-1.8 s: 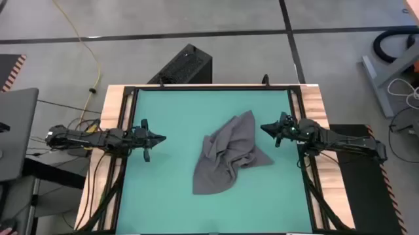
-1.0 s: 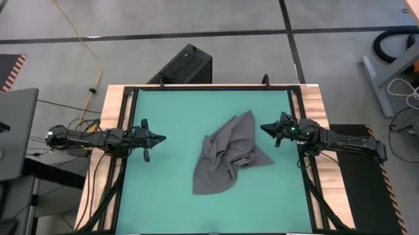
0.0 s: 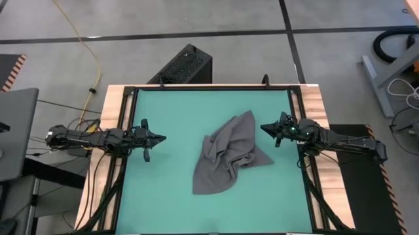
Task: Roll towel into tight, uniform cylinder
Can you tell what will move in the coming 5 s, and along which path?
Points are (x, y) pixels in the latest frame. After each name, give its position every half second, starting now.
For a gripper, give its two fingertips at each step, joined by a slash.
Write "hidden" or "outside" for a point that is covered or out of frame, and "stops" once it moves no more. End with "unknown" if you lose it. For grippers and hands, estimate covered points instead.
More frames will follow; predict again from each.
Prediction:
robot's left gripper: (166, 138)/(166, 138) (166, 138)/(166, 138) (166, 135)/(166, 135) (166, 136)/(166, 136) (170, 140)/(170, 140) (181, 143)/(181, 143) (187, 146)/(187, 146) (187, 142)/(187, 142) (187, 139)/(187, 139) stops
robot's right gripper: (260, 126)/(260, 127) (260, 126)/(260, 127) (260, 125)/(260, 127) (261, 124)/(260, 125) (260, 126)/(260, 127) (261, 125)/(261, 126) (272, 109)/(272, 108) (271, 105)/(271, 104) (253, 142)/(254, 136) (268, 163)/(269, 152) (269, 165)/(269, 158)

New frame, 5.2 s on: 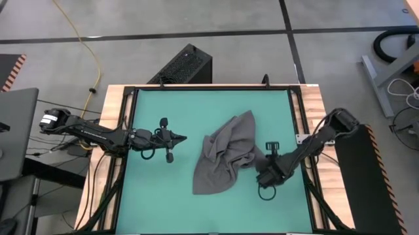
robot's left gripper: (187, 138)/(187, 138) (187, 138)/(187, 138) (187, 140)/(187, 140) (187, 142)/(187, 142) (188, 156)/(188, 156) (194, 179)/(193, 183) (189, 183)/(185, 191) (190, 189)/(188, 194) (184, 162)/(184, 162) (142, 129)/(142, 129) (132, 119)/(132, 119)
robot's right gripper: (268, 158)/(268, 158) (248, 125)/(248, 125) (238, 103)/(238, 102) (245, 116)/(245, 116) (267, 125)/(267, 125) (276, 133)/(276, 133) (277, 132)/(277, 131) (278, 132)/(278, 132) (278, 131)/(278, 130) (304, 135)/(304, 135) (312, 134)/(312, 133)

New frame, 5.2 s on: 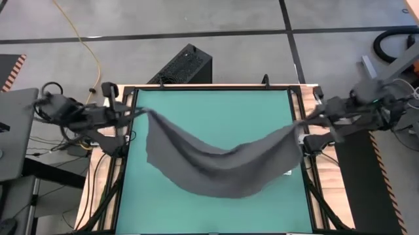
gray towel: (222, 164) (214, 137) (208, 134) (214, 133) (221, 133) (225, 131) (218, 121) (216, 136) (213, 151) (211, 149) (209, 148)
robot's left gripper: (145, 107)/(145, 107) (140, 91)/(140, 91) (144, 109)/(144, 109) (149, 111)/(149, 111) (144, 99)/(144, 99) (143, 103)/(143, 103) (151, 76)/(151, 76) (138, 111)/(138, 111) (142, 153)/(142, 153) (130, 134)/(130, 134) (138, 120)/(138, 120)
robot's right gripper: (293, 122)/(293, 122) (277, 100)/(277, 100) (272, 117)/(272, 117) (272, 117)/(272, 116) (294, 100)/(294, 100) (305, 106)/(305, 105) (281, 77)/(281, 76) (277, 125)/(277, 124) (286, 169)/(286, 169) (282, 150)/(282, 150) (281, 140)/(281, 140)

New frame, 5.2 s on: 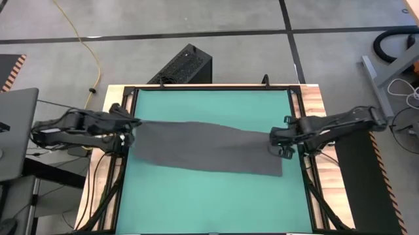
robot's left gripper: (142, 122)/(142, 122) (146, 126)/(146, 126) (147, 126)/(147, 127) (135, 121)/(139, 128) (156, 143)/(157, 150) (161, 156)/(161, 163) (161, 158)/(161, 166) (152, 155)/(152, 163) (143, 151)/(144, 159) (143, 152)/(144, 158) (142, 156)/(143, 157)
robot's right gripper: (281, 138)/(282, 138) (280, 137)/(280, 136) (280, 138)/(281, 137) (280, 137)/(281, 131) (259, 145)/(262, 137) (246, 163)/(248, 154) (253, 171)/(255, 162) (258, 175)/(259, 165) (256, 165)/(255, 156) (261, 172)/(259, 163) (269, 178)/(268, 169)

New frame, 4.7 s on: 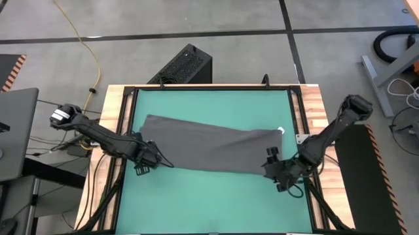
gray towel: (207, 147) (207, 147) (207, 146) (208, 147) (208, 148) (208, 147) (209, 146) (213, 142) (216, 127) (215, 117) (219, 151)
robot's left gripper: (143, 155)/(143, 157) (143, 156)/(143, 156) (145, 153)/(145, 153) (155, 141)/(155, 141) (148, 149)/(149, 153) (145, 152)/(146, 159) (145, 156)/(145, 157) (148, 134)/(148, 134) (136, 89)/(136, 89) (144, 82)/(144, 82) (150, 140)/(150, 140)
robot's right gripper: (264, 177)/(262, 168) (272, 180)/(272, 171) (273, 175)/(274, 171) (276, 167)/(276, 167) (275, 167)/(275, 167) (275, 167)/(275, 166) (275, 167)/(275, 167) (279, 151)/(279, 151) (283, 131)/(283, 131) (280, 130)/(280, 130) (280, 185)/(280, 185)

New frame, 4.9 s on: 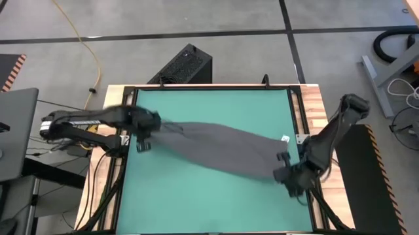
gray towel: (219, 149) (219, 157) (217, 161) (216, 163) (216, 164) (212, 169) (211, 170) (217, 172) (222, 170) stops
robot's left gripper: (150, 133)/(150, 133) (146, 155)/(146, 155) (140, 165)/(140, 166) (144, 158)/(144, 162) (176, 162)/(176, 165) (165, 184)/(165, 184) (181, 158)/(181, 158) (181, 156)/(181, 156) (193, 123)/(193, 123) (206, 132)/(206, 132) (196, 145)/(196, 145)
robot's right gripper: (278, 180)/(278, 179) (288, 190)/(288, 190) (288, 199)/(288, 198) (289, 202)/(288, 198) (276, 186)/(274, 180) (275, 191)/(274, 186) (266, 183)/(265, 178) (269, 192)/(268, 188) (274, 201)/(272, 197) (257, 173)/(256, 168) (255, 182)/(255, 178)

